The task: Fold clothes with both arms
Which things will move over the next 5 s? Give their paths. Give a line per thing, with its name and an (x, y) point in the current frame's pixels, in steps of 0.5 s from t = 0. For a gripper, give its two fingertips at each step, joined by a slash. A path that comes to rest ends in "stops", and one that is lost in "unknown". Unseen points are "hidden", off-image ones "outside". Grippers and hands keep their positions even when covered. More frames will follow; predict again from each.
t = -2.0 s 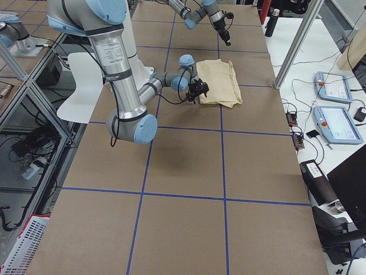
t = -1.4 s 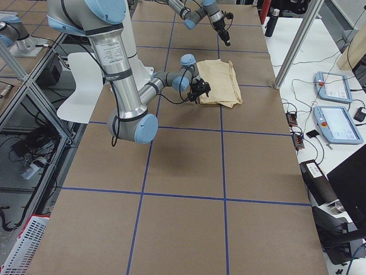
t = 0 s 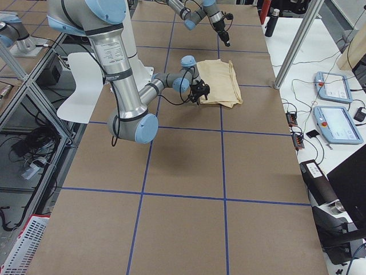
pale yellow shirt: (219, 82) (218, 82) (216, 83) (198, 88) (184, 93) (184, 93) (184, 93) (184, 93) (184, 93) (186, 90) (190, 86)
robot's left gripper: (228, 46)/(229, 47) (227, 46)/(228, 47) (226, 46)/(228, 46) (221, 45)/(223, 45) (214, 50)/(216, 50) (201, 58)/(203, 59) (190, 64)/(191, 66) (187, 66)/(189, 69) (188, 67)/(189, 70) (189, 69)/(190, 72) (190, 70)/(190, 70)
robot's right gripper: (207, 100)/(198, 105) (203, 101)/(203, 102) (199, 95)/(199, 95) (167, 90)/(166, 91) (149, 88)/(143, 91) (172, 82)/(161, 88) (193, 88)/(182, 95) (199, 92)/(188, 99) (199, 94)/(189, 101) stops

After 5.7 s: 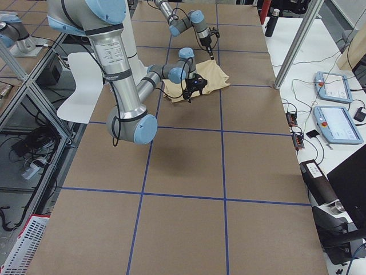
pale yellow shirt: (196, 81) (204, 77) (206, 76) stops
robot's left gripper: (213, 60)/(213, 60) (237, 58)/(237, 59) (233, 49)/(234, 52) (229, 45)/(230, 47) stops
robot's right gripper: (201, 95)/(190, 103) (202, 87)/(192, 95) (195, 79)/(184, 85) (190, 76)/(178, 81) (185, 76)/(174, 80) (184, 77)/(173, 81) (184, 78)/(173, 82) (184, 79)/(173, 83) (184, 78)/(173, 82) (183, 80)/(175, 83) (183, 81)/(179, 83)

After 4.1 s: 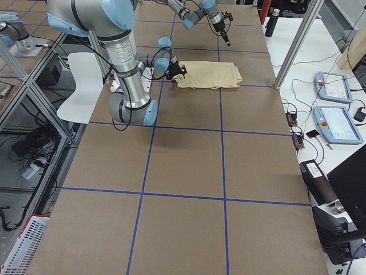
pale yellow shirt: (208, 75) (208, 75) (209, 75) (209, 75) (208, 76) (208, 76) (207, 76) (207, 76) (207, 76) (203, 76) (200, 76)
robot's left gripper: (229, 44)/(230, 46) (229, 44)/(230, 46) (229, 44)/(230, 46) (226, 44)/(227, 46) (206, 49)/(208, 50) (180, 64)/(184, 64) (176, 65)/(180, 65) (174, 66)/(178, 66) (175, 66)/(177, 66) (175, 64)/(175, 64) (167, 58)/(167, 58)
robot's right gripper: (184, 79)/(174, 82) (183, 80)/(176, 83) (183, 81)/(180, 82) (182, 81)/(181, 81) (179, 81)/(179, 82) (178, 82)/(178, 82) (178, 82)/(178, 82) (178, 82)/(178, 82) (178, 81)/(178, 81) (178, 80)/(178, 80) (172, 74)/(172, 74)

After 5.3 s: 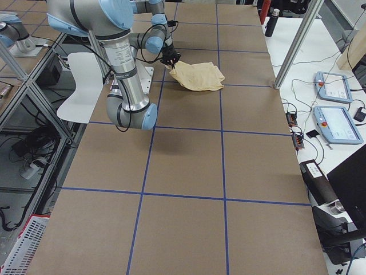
pale yellow shirt: (198, 76) (202, 75) (206, 74) (209, 73) stops
robot's left gripper: (168, 54)/(168, 54) (187, 49)/(187, 49) (207, 56)/(207, 56) (226, 54)/(229, 54) (229, 45)/(235, 46) (232, 26)/(232, 30) (233, 3)/(229, 8) outside outside outside outside
robot's right gripper: (174, 69)/(173, 69) (197, 66)/(197, 66) (215, 70)/(215, 71) (236, 68)/(229, 72) (247, 68)/(237, 76) (252, 95)/(246, 106) (253, 128)/(253, 144) (242, 151)/(245, 169) (244, 151)/(247, 169) (246, 147)/(250, 166) (245, 146)/(249, 165)

